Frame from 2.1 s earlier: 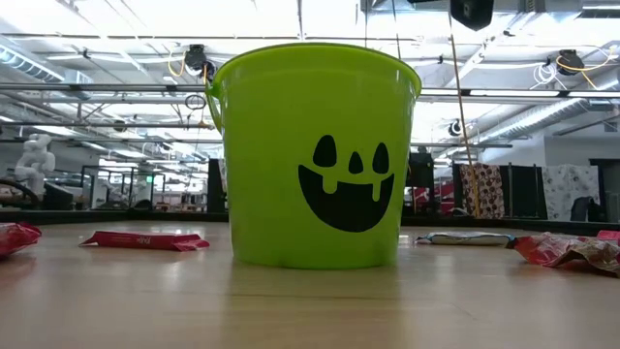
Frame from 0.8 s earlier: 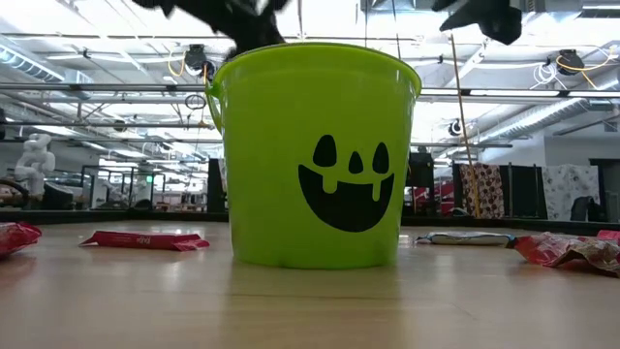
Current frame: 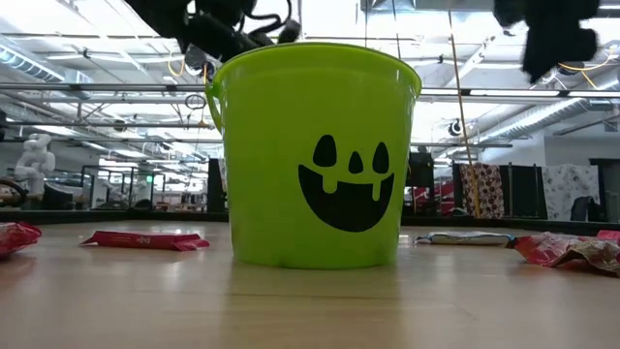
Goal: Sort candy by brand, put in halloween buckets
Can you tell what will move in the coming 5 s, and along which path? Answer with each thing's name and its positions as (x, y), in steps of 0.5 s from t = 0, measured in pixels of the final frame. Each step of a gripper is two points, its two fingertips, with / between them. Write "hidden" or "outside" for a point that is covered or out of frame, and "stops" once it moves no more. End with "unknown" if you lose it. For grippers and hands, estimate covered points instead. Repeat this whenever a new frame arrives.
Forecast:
red KitKat bar: (614, 237) (614, 237) (609, 237) (605, 237) (593, 234) (499, 128) hidden hidden hidden (375, 14) hidden
white and blue candy bar: (468, 238) (468, 238) (468, 238) (468, 238) (466, 238) (409, 238) (386, 238) stops
robot's left gripper: (299, 102)/(312, 86) (294, 35)/(300, 8) (267, 28)/outside (266, 28)/outside (266, 30)/outside (266, 30)/outside (267, 30)/outside (276, 15)/outside stops
robot's right gripper: (527, 76)/(533, 86) (570, 168)/(585, 175) (593, 218)/(614, 228) (582, 229)/(595, 236) (574, 225)/(574, 225) (487, 89)/(487, 89) outside outside outside outside (353, 61)/(353, 61)

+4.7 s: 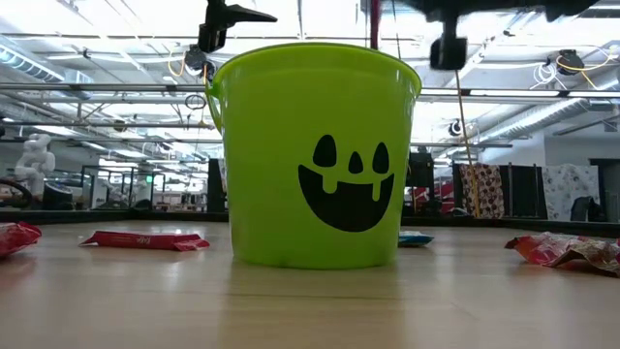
cream and blue candy bar: hidden hidden hidden hidden hidden hidden (615, 252) (558, 190) (482, 82) hidden hidden
crinkled red and tan candy packet: (573, 253) (573, 253) (573, 253) (573, 253) (573, 253) (573, 253) (572, 255) (554, 260) (543, 264) stops
robot's left gripper: (276, 16)/outside (276, 14)/outside outside (224, 8)/outside (215, 20)/outside (215, 20)/outside (215, 20)/outside (215, 20)/outside (218, 23)/outside (226, 27)/outside (238, 13)/outside
robot's right gripper: outside (351, 66)/(352, 73) (402, 18)/(408, 57) (601, 151)/(618, 165) (617, 197)/outside (598, 227)/outside (600, 240)/(611, 247) (572, 205)/(572, 205) (458, 21)/(458, 21) outside outside

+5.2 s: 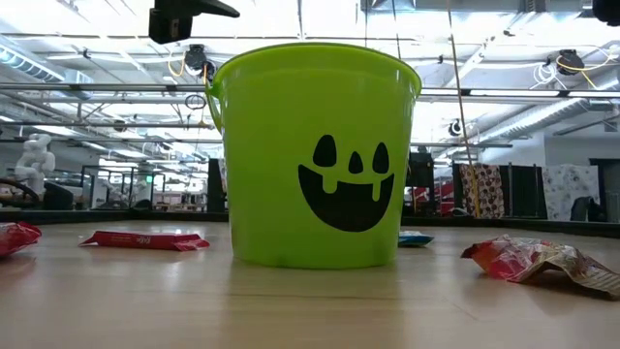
robot's left gripper: (238, 13)/outside (237, 13)/outside (193, 33)/outside (71, 49)/(79, 9) (54, 77)/(62, 43) outside/(21, 36) outside outside/(27, 211) outside/(21, 233) outside outside

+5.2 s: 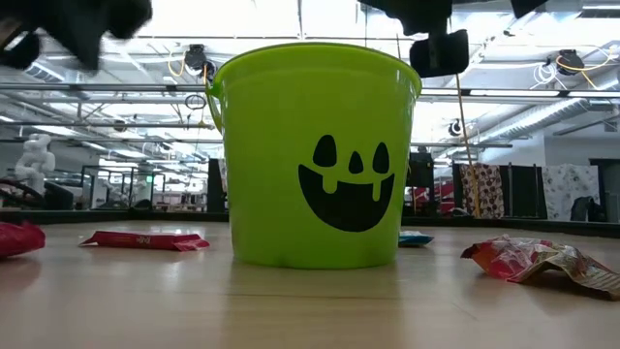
red candy pouch: (10, 239) (9, 238) (9, 238) (9, 237) (20, 194) (45, 88) hidden hidden hidden hidden hidden
robot's left gripper: (85, 81)/(86, 80) (15, 74)/(29, 65) outside outside outside (12, 115)/(29, 96) outside outside outside outside outside
robot's right gripper: outside outside/(354, 2) outside/(357, 6) outside/(359, 2) outside/(359, 1) outside outside outside outside outside outside

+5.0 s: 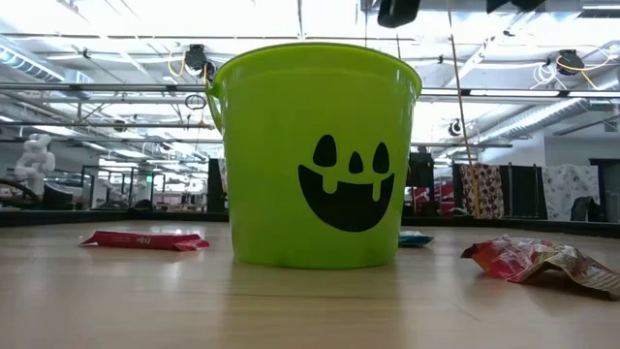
robot's left gripper: outside (303, 36)/(308, 22) (298, 78)/(312, 49) (280, 1)/outside (234, 37)/(245, 5) (228, 28)/outside (227, 28)/outside (227, 27)/outside (227, 28)/outside (228, 29)/outside (230, 32)/(244, 1)
robot's right gripper: outside outside outside (510, 52)/(520, 75) outside outside outside outside outside outside outside

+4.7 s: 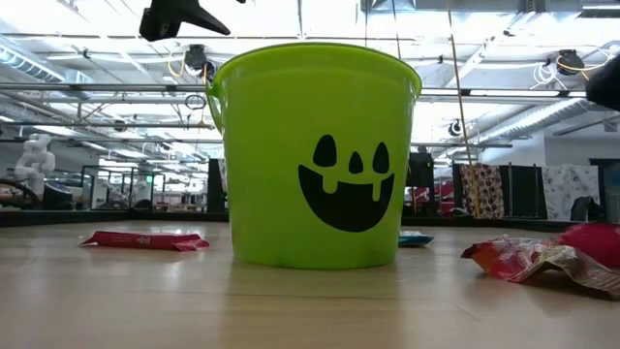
robot's left gripper: (229, 31)/outside (237, 23)/outside outside outside outside (257, 1)/outside (248, 15)/outside (249, 13)/outside (248, 12)/outside (212, 54)/(227, 27) (205, 60)/(221, 30)
robot's right gripper: outside outside outside outside outside outside outside outside outside/(499, 26) outside/(618, 171) outside

